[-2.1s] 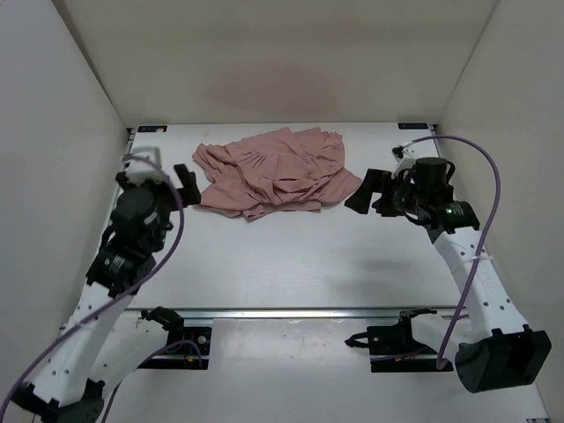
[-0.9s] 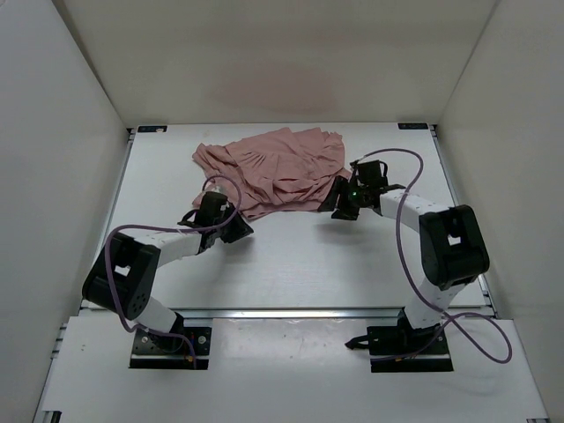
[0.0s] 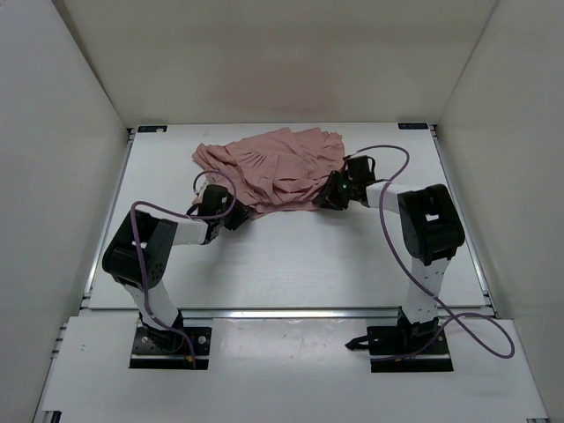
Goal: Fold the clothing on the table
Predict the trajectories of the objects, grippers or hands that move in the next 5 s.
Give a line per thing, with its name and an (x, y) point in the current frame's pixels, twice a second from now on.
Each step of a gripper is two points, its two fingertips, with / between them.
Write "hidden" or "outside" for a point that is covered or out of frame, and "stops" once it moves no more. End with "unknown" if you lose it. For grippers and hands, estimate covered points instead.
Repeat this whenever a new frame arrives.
pink ruffled skirt: (273, 172) (273, 172) (273, 172) (273, 172) (277, 169) (289, 138) (291, 163) (293, 169) (296, 137) (290, 207) (289, 224)
left gripper: (252, 211)/(238, 226) (252, 210)/(239, 227) (250, 211)/(238, 229) (249, 208)/(241, 221) (249, 193)/(246, 197) (243, 111)/(240, 115) (246, 117)/(243, 121) (251, 135)/(248, 139) (254, 172)/(250, 175) (253, 238)/(249, 242) (251, 253)/(248, 256)
right gripper: (313, 202)/(321, 207) (309, 203)/(319, 209) (308, 206)/(316, 212) (308, 206)/(316, 212) (312, 195)/(318, 199) (338, 124)/(341, 127) (340, 125)/(343, 129) (338, 138)/(341, 142) (338, 172)/(341, 175) (336, 244)/(339, 247) (336, 259)/(339, 262)

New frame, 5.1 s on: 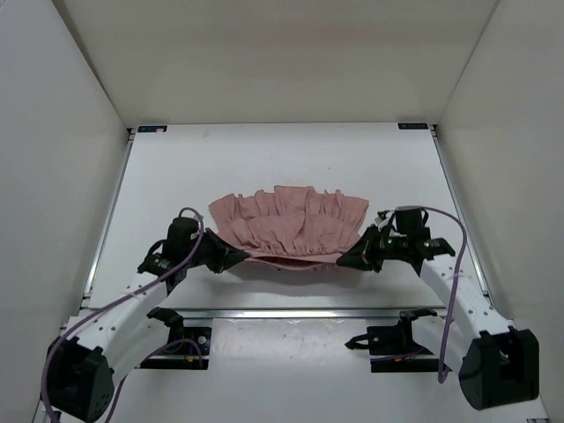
pink ruffled skirt: (289, 226) (290, 220) (292, 205) (289, 205) (286, 205) (285, 206) (313, 209) (310, 209) (303, 208) (290, 205) (280, 212)
left gripper: (251, 255)/(248, 258) (251, 204)/(248, 208) (257, 176)/(254, 182) (254, 184)/(249, 192) (250, 193)/(242, 202) (248, 200)/(238, 210) (279, 214)/(268, 224) (285, 210)/(275, 221) (288, 204)/(279, 217) (285, 202)/(279, 215) (269, 197)/(269, 213)
right gripper: (336, 261)/(339, 264) (336, 201)/(338, 204) (331, 179)/(335, 183) (330, 188)/(340, 192) (329, 198)/(346, 203) (331, 210)/(340, 212) (353, 199)/(358, 199) (343, 194)/(348, 193) (329, 189)/(334, 188) (298, 186)/(302, 186) (277, 194)/(282, 195)

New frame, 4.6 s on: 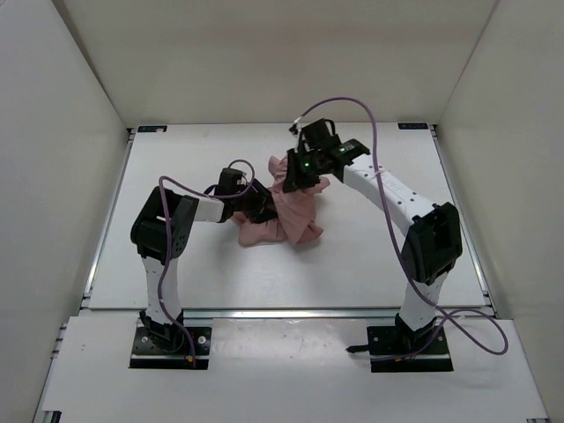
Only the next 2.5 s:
pink ruffled skirt: (285, 207) (279, 213) (272, 215) (264, 228) (263, 226) (263, 224)
left gripper: (282, 202)/(279, 215) (265, 196)/(266, 212) (237, 179)/(240, 195) (210, 171)/(212, 187) (204, 167)/(205, 183) (211, 167)/(210, 183)
right gripper: (284, 191)/(288, 191) (275, 195)/(280, 196) (267, 200)/(272, 201) (249, 229)/(255, 228) (235, 222)/(247, 220) (256, 204)/(267, 206)

